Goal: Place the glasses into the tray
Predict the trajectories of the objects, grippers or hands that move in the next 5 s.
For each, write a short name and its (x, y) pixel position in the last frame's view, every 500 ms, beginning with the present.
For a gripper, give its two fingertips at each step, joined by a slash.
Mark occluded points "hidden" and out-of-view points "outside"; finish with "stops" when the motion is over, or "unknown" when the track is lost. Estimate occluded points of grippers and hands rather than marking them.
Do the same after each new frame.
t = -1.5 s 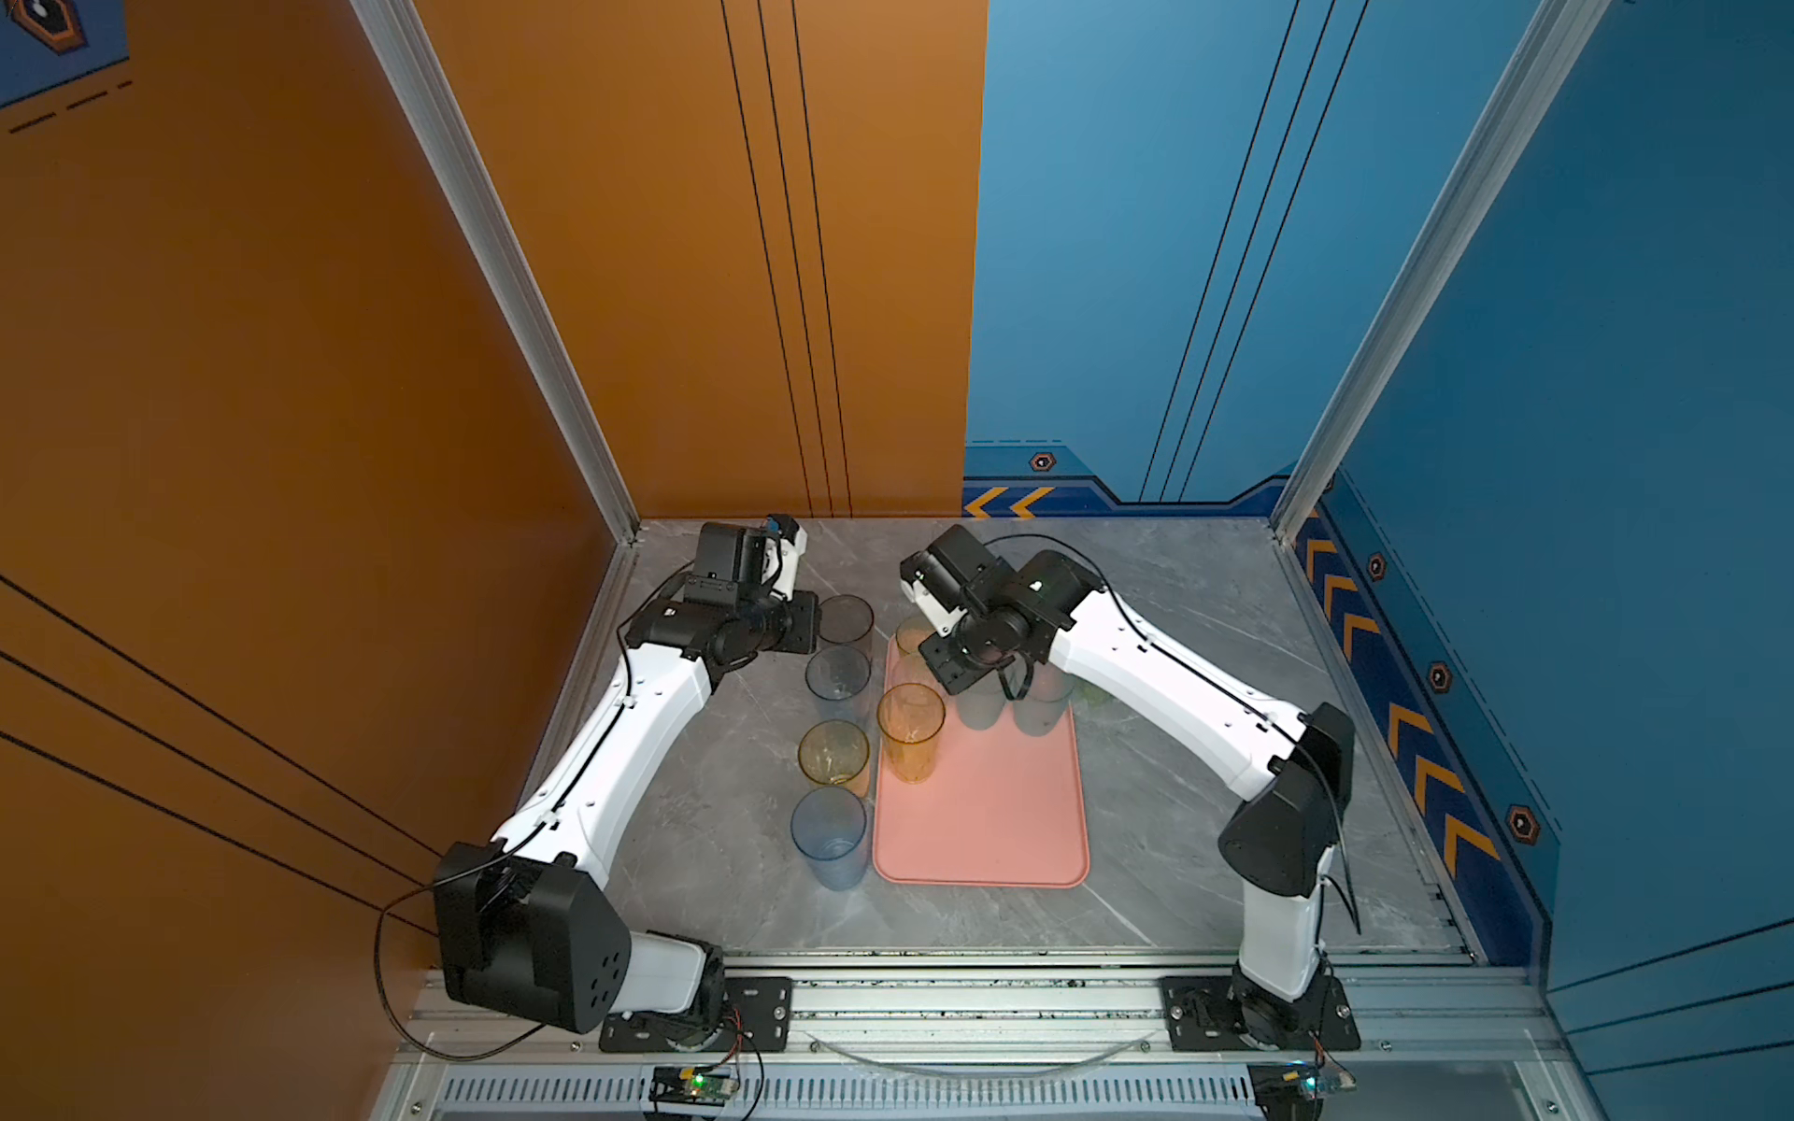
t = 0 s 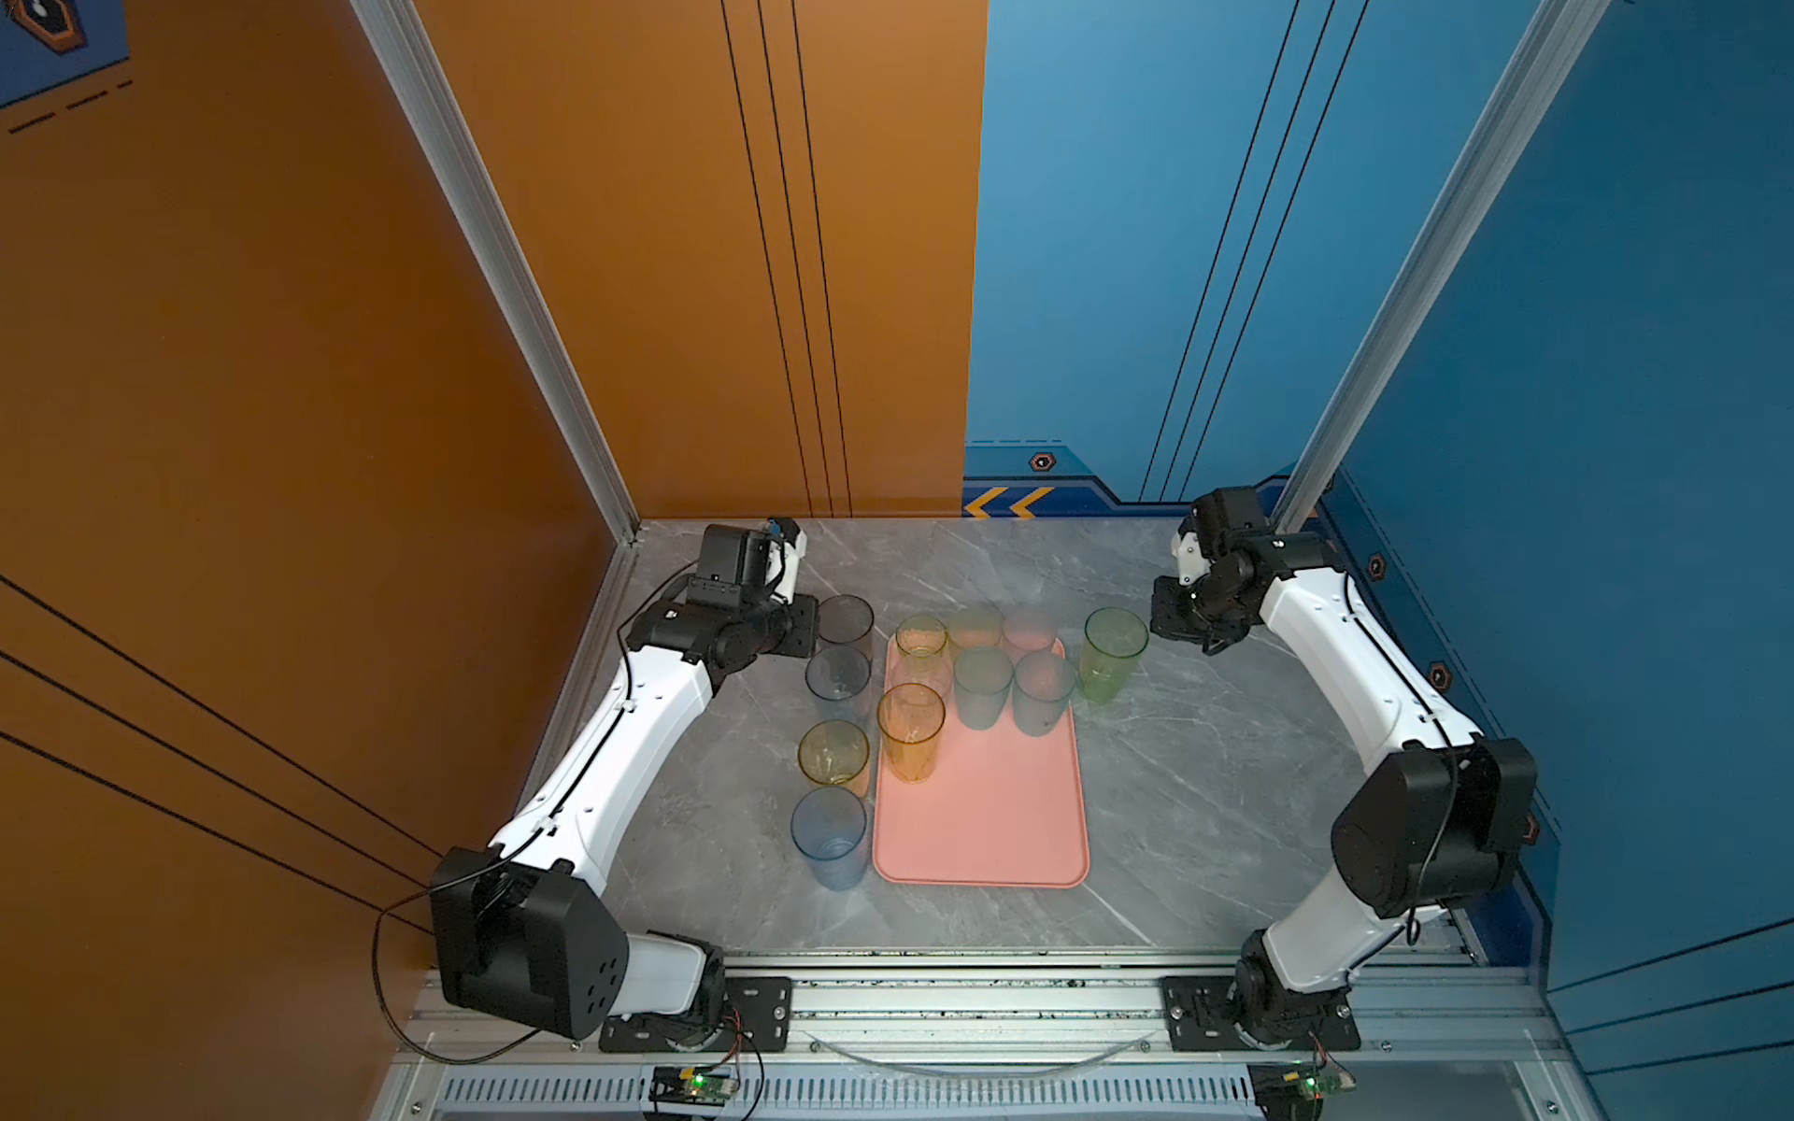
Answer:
tall green glass: (1107, 656) (1107, 656) (1107, 656) (1107, 656) (1113, 656) (1169, 625) (1051, 687) (1001, 729) (978, 734) stops
robot's right gripper: (1154, 627)/(1170, 629) (1143, 628)/(1158, 630) (1142, 634)/(1155, 635) (1139, 638)/(1145, 638) (1151, 639)/(1153, 639) (1212, 616)/(1214, 616) (1095, 661)/(1097, 660) (1029, 696)/(1031, 696) (1005, 701)/(1006, 700) stops

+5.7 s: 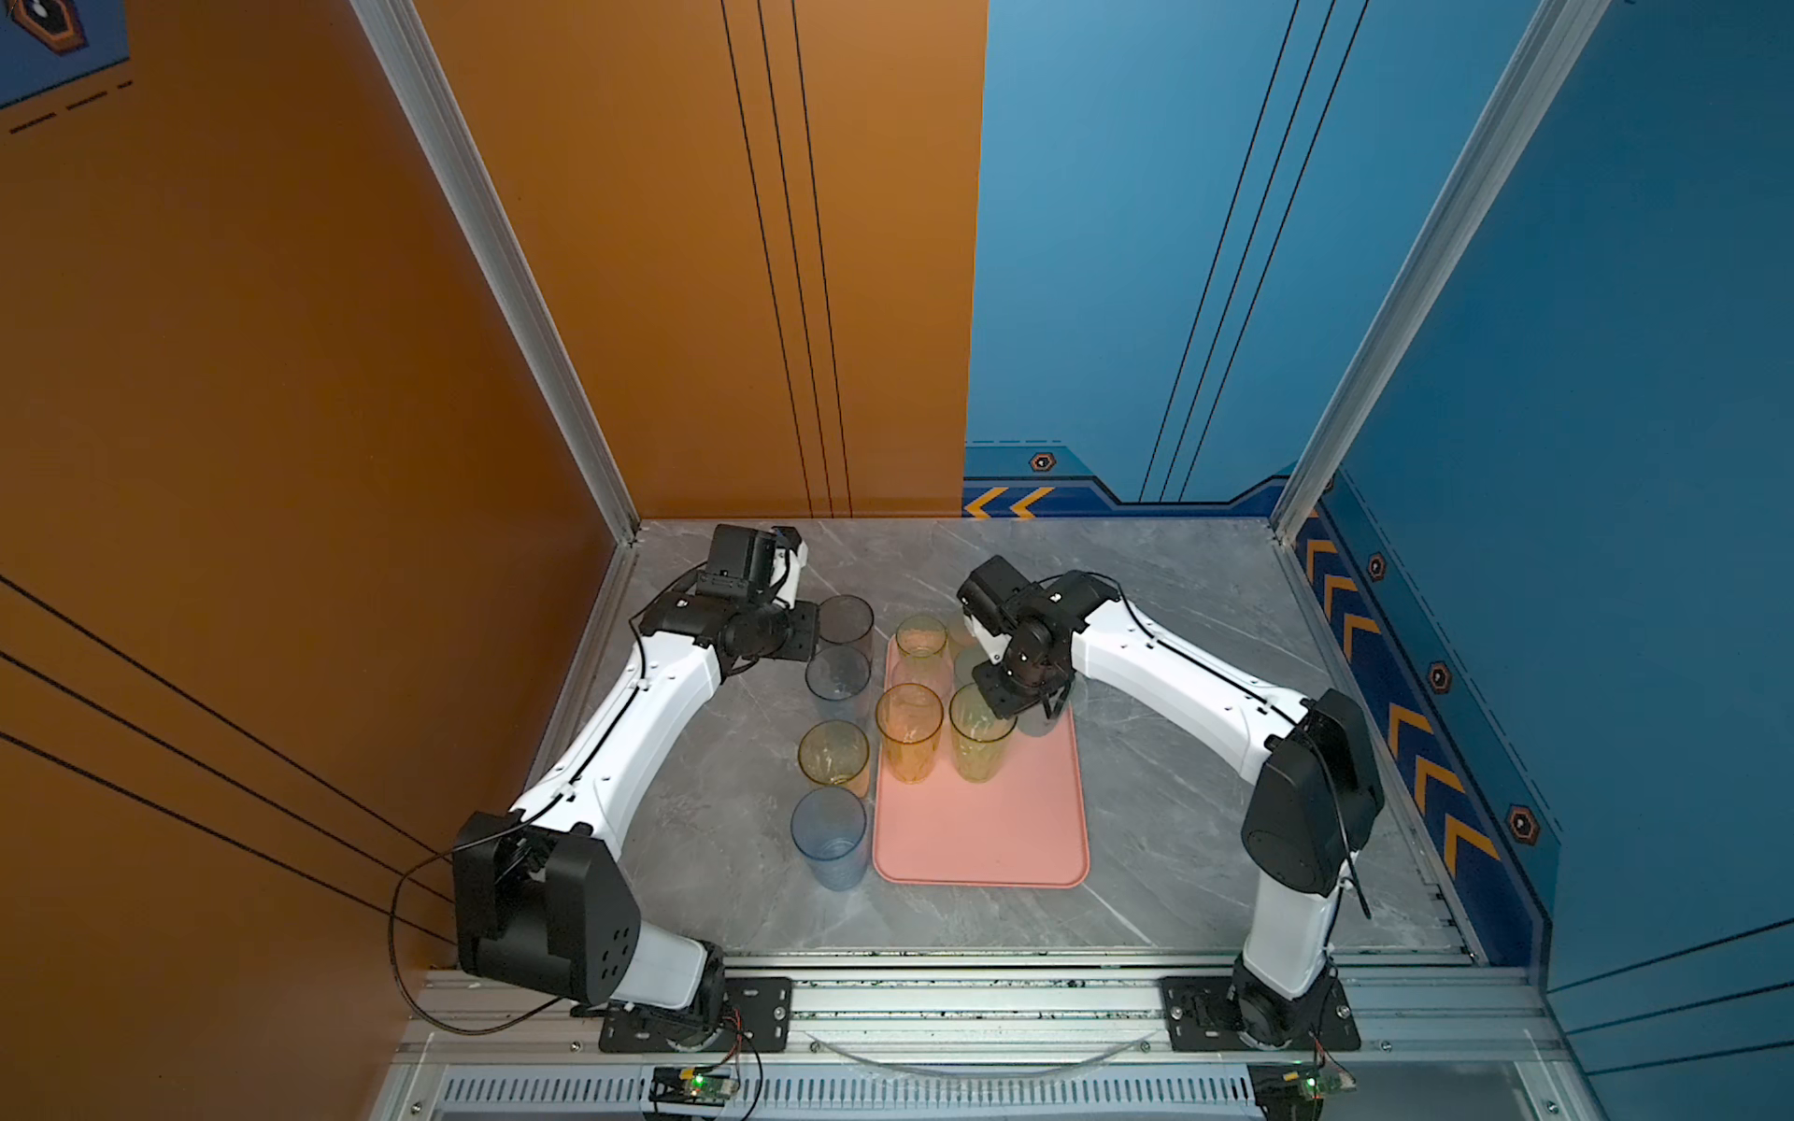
dark smoky glass: (847, 639) (847, 639) (847, 639) (847, 639) (847, 639) (847, 639) (847, 639) (847, 639) (846, 638) (846, 607) (914, 599)
robot's left gripper: (800, 629)/(813, 630) (797, 630)/(810, 631) (794, 631)/(807, 632) (796, 618)/(808, 619) (804, 620)/(816, 621) (807, 614)/(819, 615) (817, 609)/(828, 611) (820, 612)/(827, 614) (822, 614)/(825, 615) (807, 580)/(810, 581) (892, 558)/(895, 560)
robot's right gripper: (1001, 703)/(1015, 697) (1018, 679)/(1036, 672) (1065, 654)/(1088, 650) (1057, 654)/(1080, 651) (1055, 656)/(1077, 653) (1058, 655)/(1080, 651) (1060, 653)/(1082, 650) (1060, 654)/(1082, 651) (1061, 657)/(1083, 654) (1067, 667)/(1090, 664) (1129, 660)/(1153, 663)

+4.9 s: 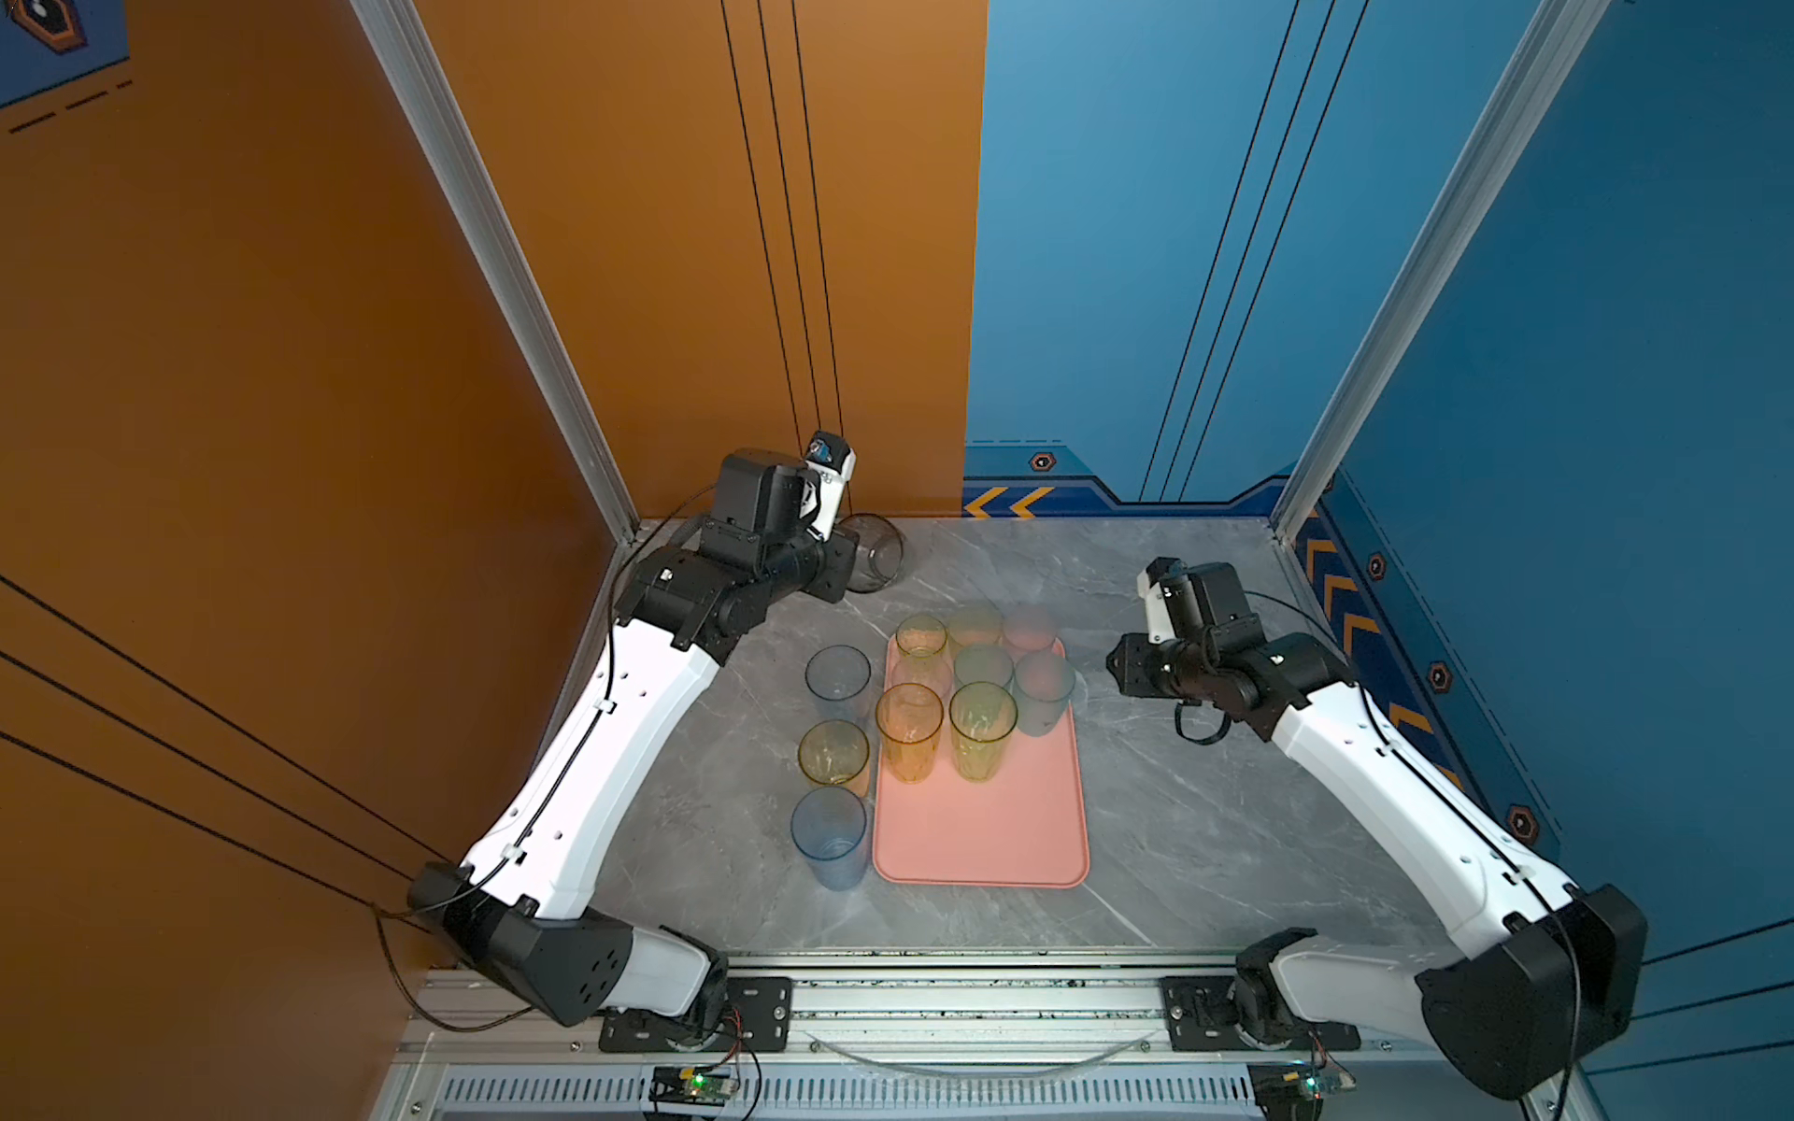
dark smoky glass: (866, 558) (1046, 712) (1054, 759) (1058, 755) (1054, 747) stops
robot's left gripper: (839, 537)/(842, 539) (1032, 678)/(1035, 681) (1043, 718)/(1044, 721) (1058, 714)/(1060, 717) (1044, 704)/(1046, 707) (1042, 707)/(1044, 710) (1041, 704)/(1044, 709) (1037, 699)/(1044, 710) (1038, 691)/(1048, 706) (1039, 666)/(1047, 679) (871, 578)/(886, 585)
robot's right gripper: (1110, 663)/(1134, 664) (1163, 658)/(1187, 663) (1155, 661)/(1178, 666) (1141, 668)/(1163, 672) (1131, 673)/(1153, 678) (1129, 672)/(1150, 677) (1129, 672)/(1150, 677) (1128, 673)/(1150, 677) (1128, 673)/(1150, 677) (1128, 673)/(1150, 677) (1101, 637)/(1124, 638)

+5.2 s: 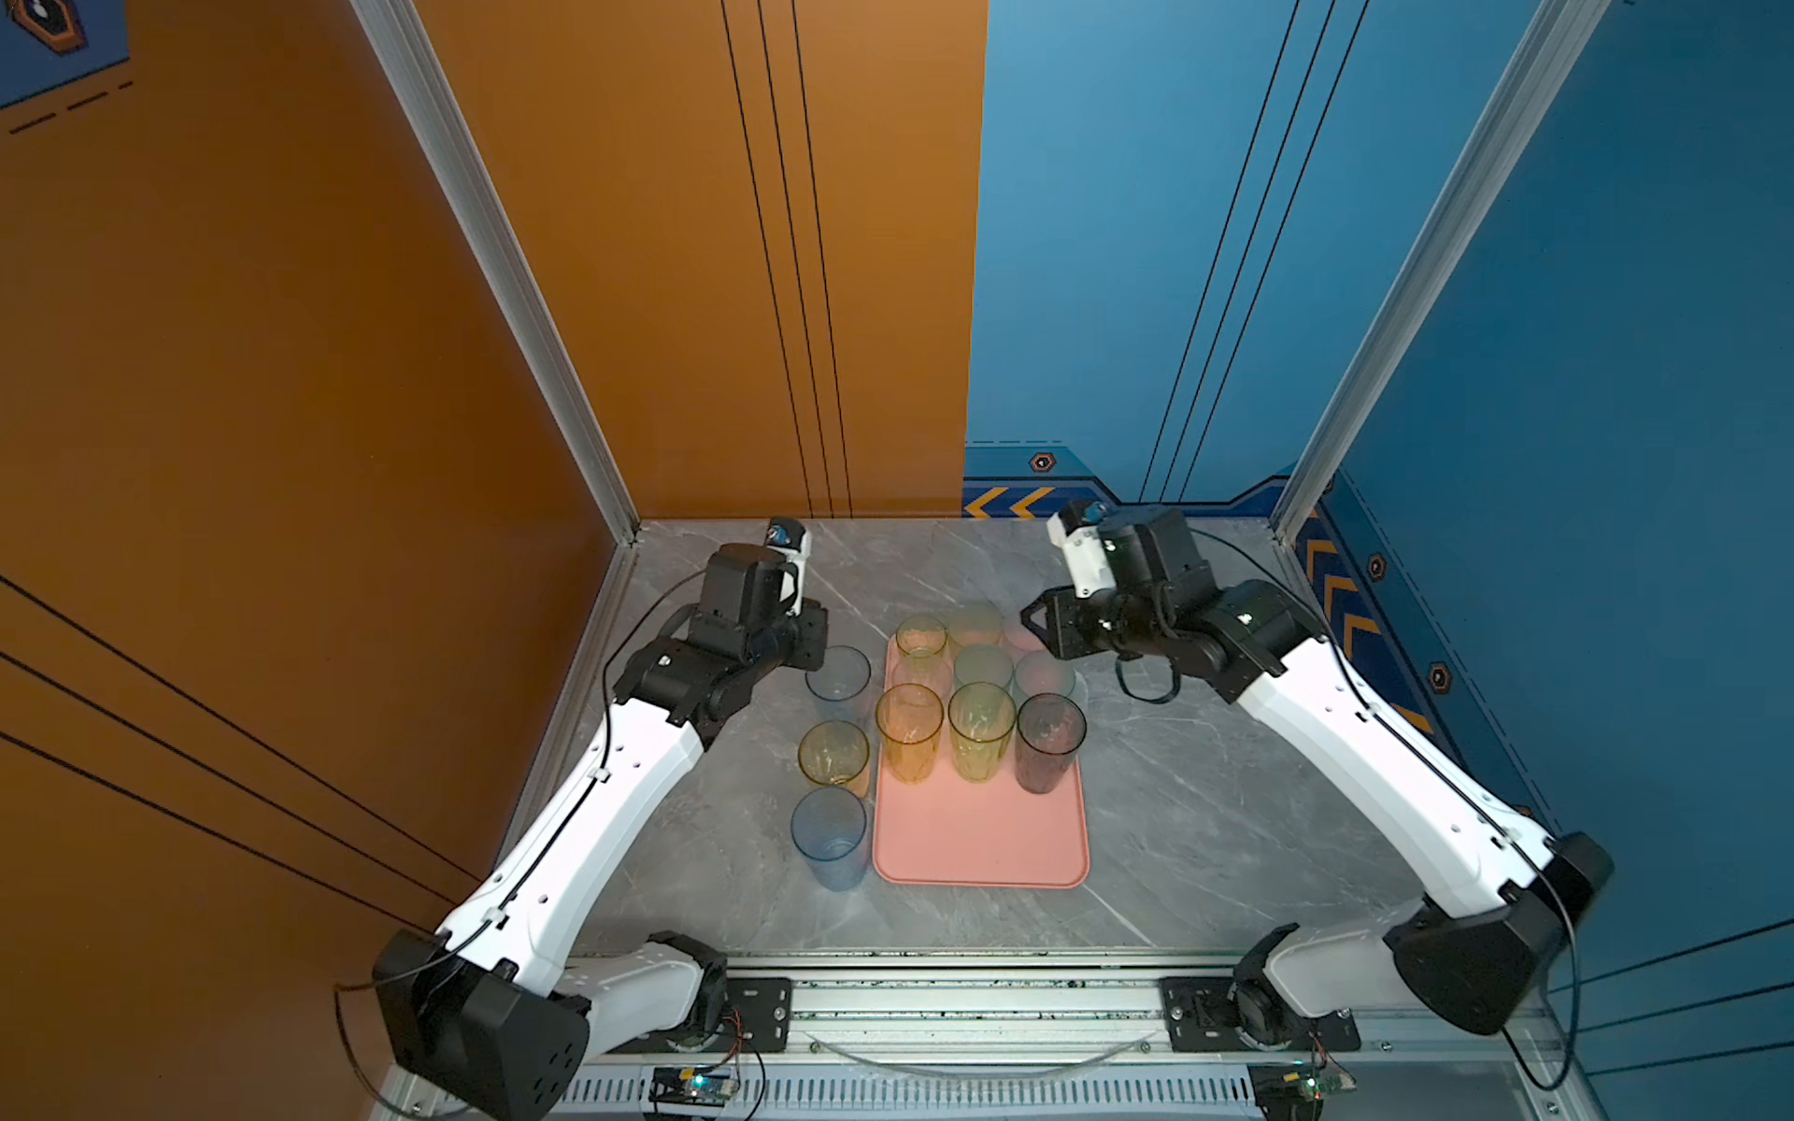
clear pale blue glass: (841, 692) (841, 692) (841, 692) (841, 692) (841, 692) (841, 692) (841, 692) (841, 692) (839, 686) (831, 666) (872, 584)
robot's left gripper: (802, 609)/(819, 612) (752, 609)/(769, 608) (758, 610)/(775, 610) (759, 610)/(776, 610) (759, 610)/(776, 610) (756, 611)/(774, 610) stops
robot's right gripper: (1025, 617)/(1047, 613) (862, 647)/(879, 637) (859, 656)/(873, 648) (860, 656)/(873, 649) (862, 657)/(874, 651) (858, 655)/(869, 649) (855, 656)/(864, 652) (854, 658)/(864, 654) (860, 655)/(863, 653) (858, 645)/(860, 644) (883, 566)/(884, 566)

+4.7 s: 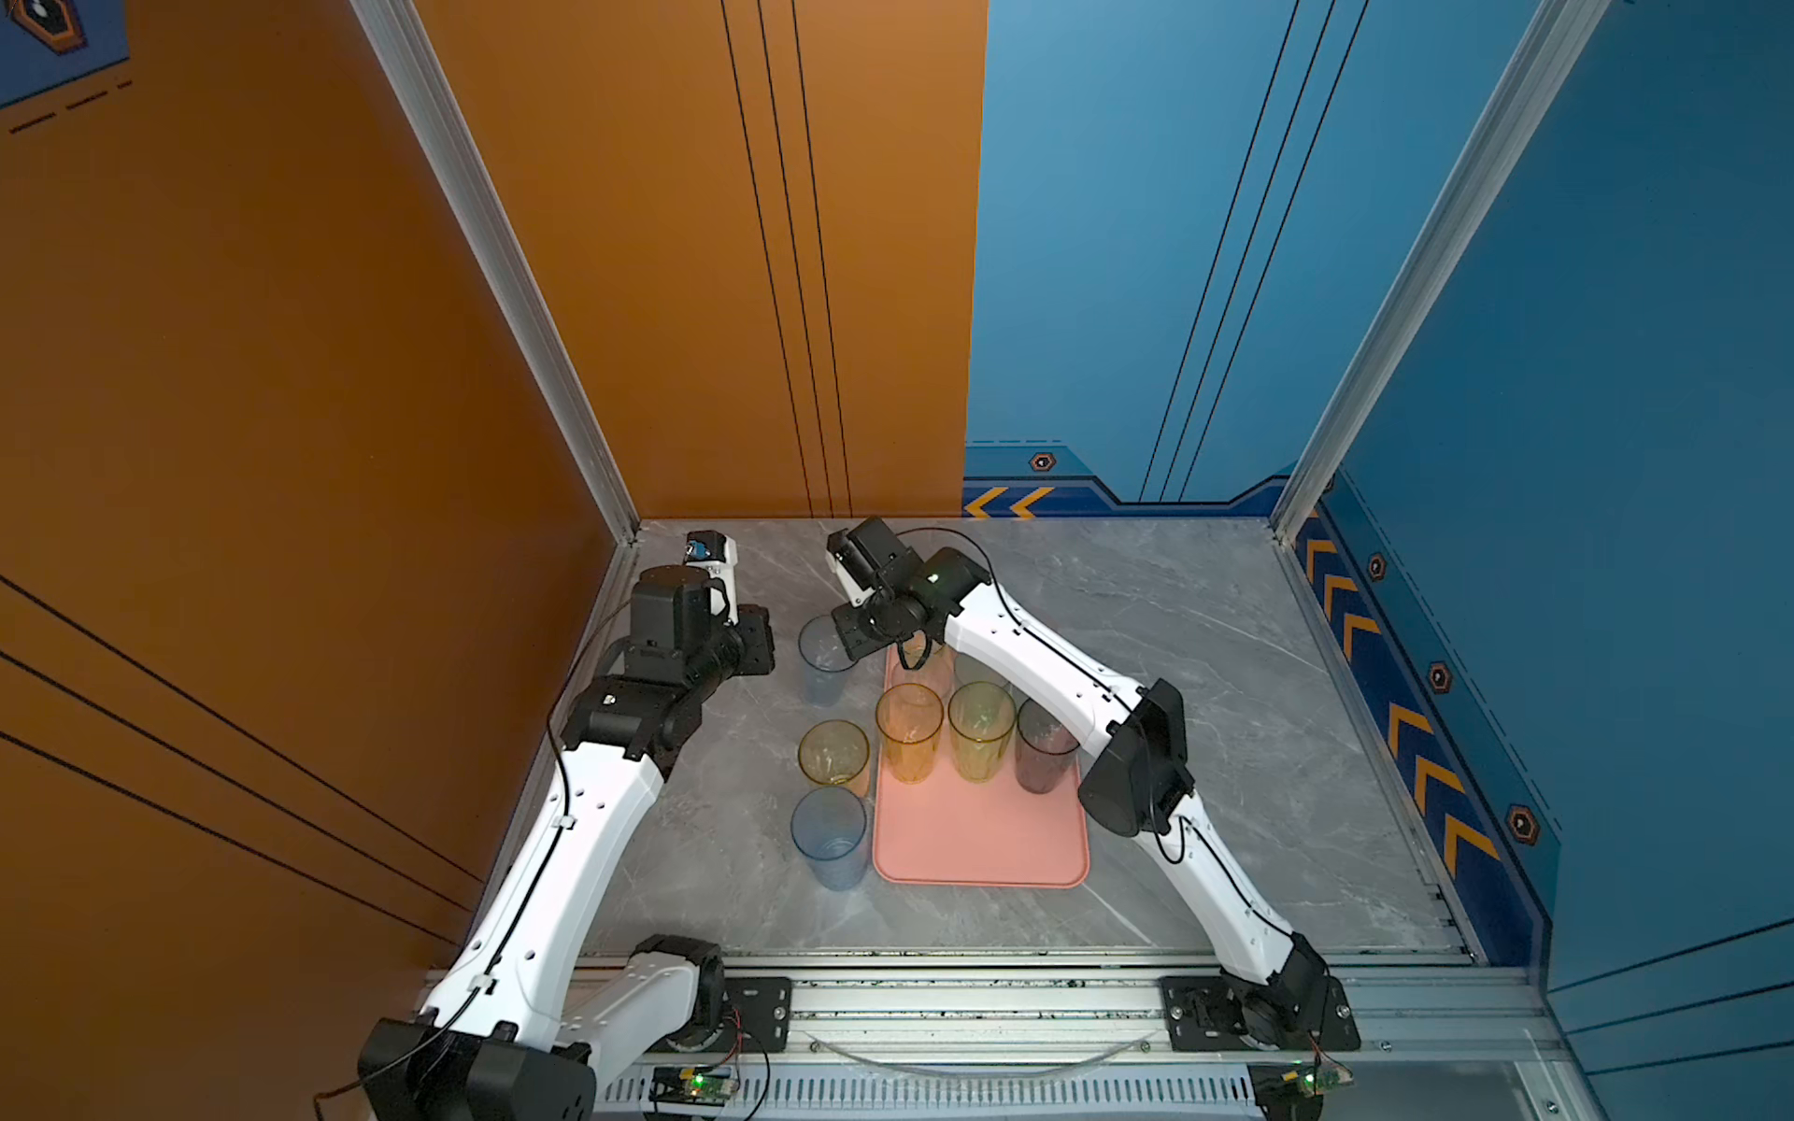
clear pale blue glass: (827, 656) (903, 535) (1009, 600) (1004, 771) (993, 789) stops
robot's left gripper: (748, 616)/(766, 614) (742, 616)/(760, 614) (759, 629)/(777, 628) (764, 634)/(782, 634) (771, 640)/(790, 641) (773, 640)/(792, 642) (775, 641)/(795, 643) (774, 642)/(795, 644) (771, 644)/(794, 647) (773, 652)/(796, 656) (774, 663)/(797, 667)
robot's right gripper: (854, 630)/(856, 629) (941, 518)/(943, 518) (1057, 579)/(1059, 578) (1035, 736)/(1036, 735) (1018, 760)/(1020, 758) (1016, 767)/(1018, 766) (1009, 767)/(1011, 766) stops

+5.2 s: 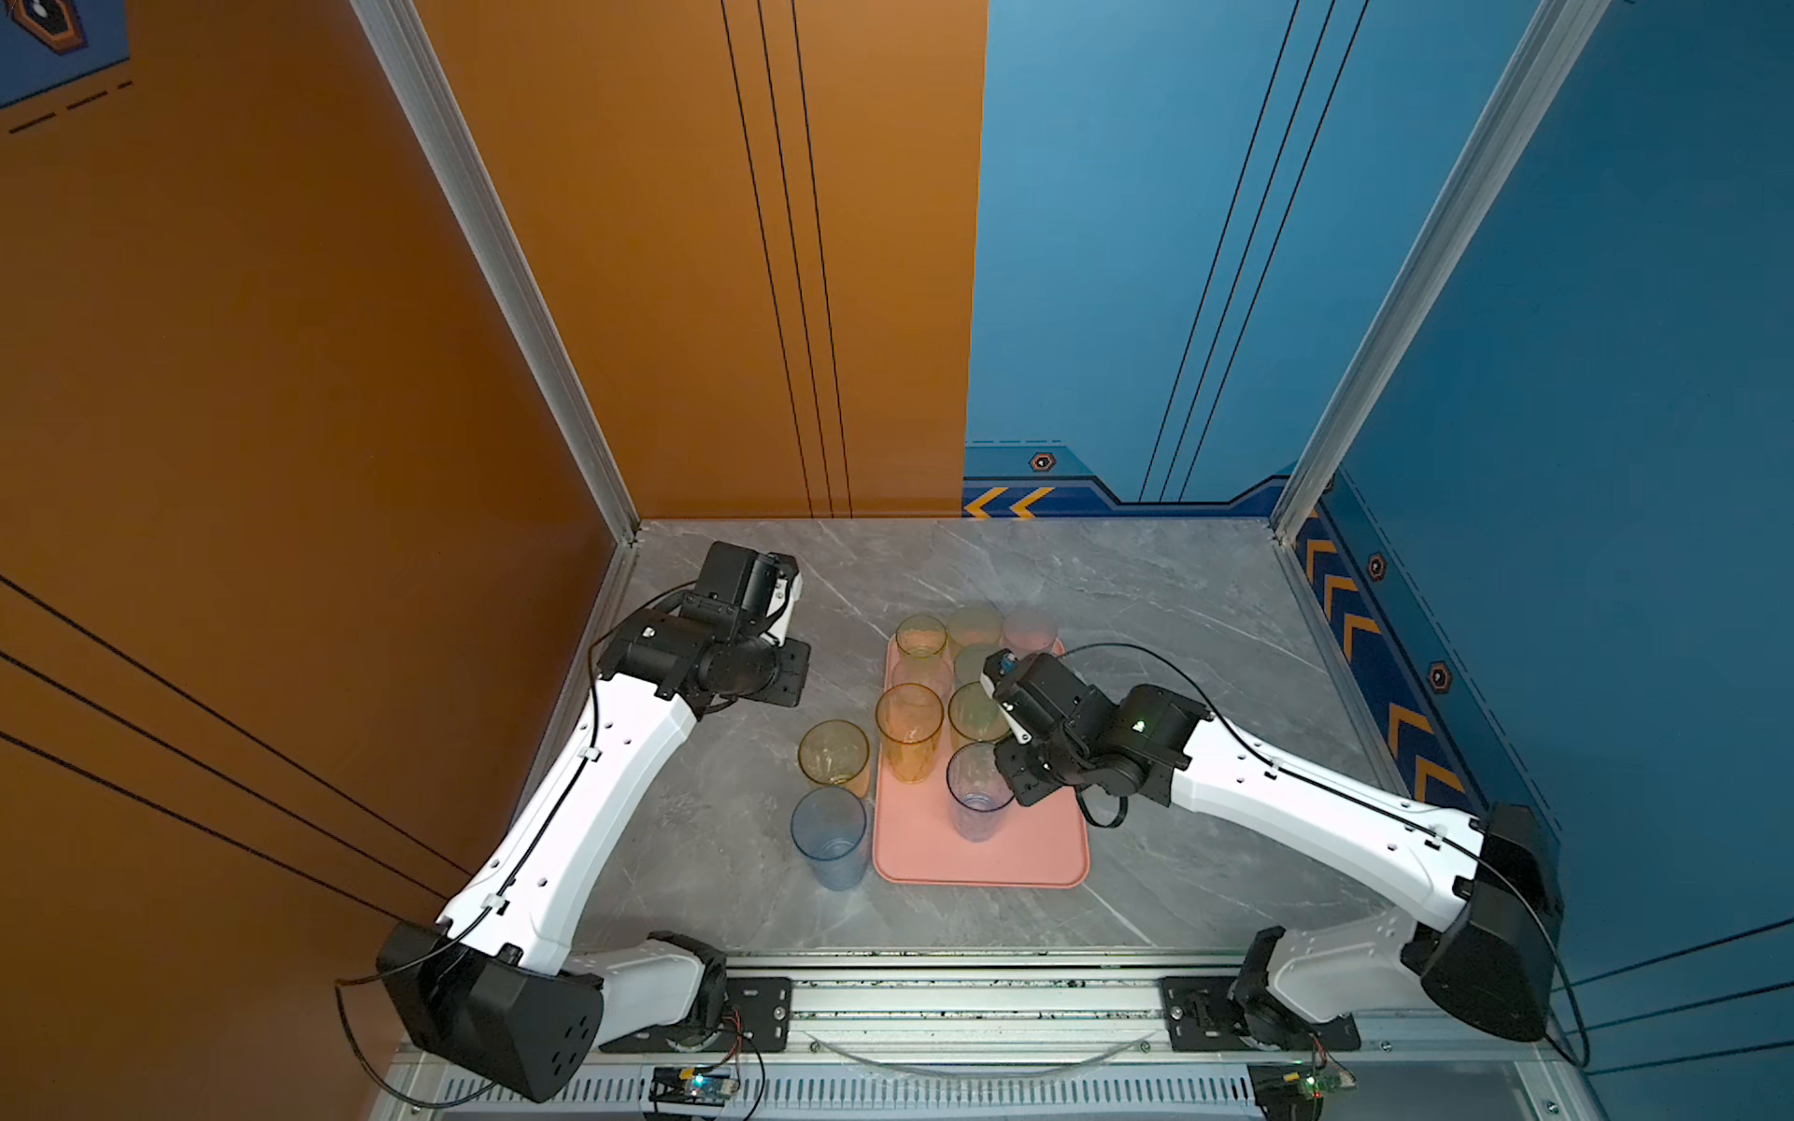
tall yellow glass: (838, 765) (838, 765) (838, 765) (838, 765) (838, 765) (838, 765) (844, 759) (824, 712) (924, 675) (1049, 765) (1078, 829)
robot's left gripper: (776, 668)/(799, 673) (784, 705)/(800, 709) (786, 737)/(802, 740) (791, 741)/(808, 745) (800, 742)/(814, 745) (807, 745)/(814, 746) (810, 745)/(812, 745) (788, 699)/(791, 700) (892, 619)/(895, 620) (1048, 733)/(1050, 736) (1066, 785)/(1068, 788)
robot's right gripper: (1001, 765)/(1024, 753) (1046, 706)/(1073, 696) (1032, 700)/(1058, 688) (1030, 699)/(1056, 687) (1027, 698)/(1052, 686) (1025, 698)/(1050, 687) (1027, 697)/(1052, 685) (1053, 685)/(1079, 676) (1156, 652)/(1183, 655) (1179, 640)/(1205, 647) (1174, 640)/(1199, 648)

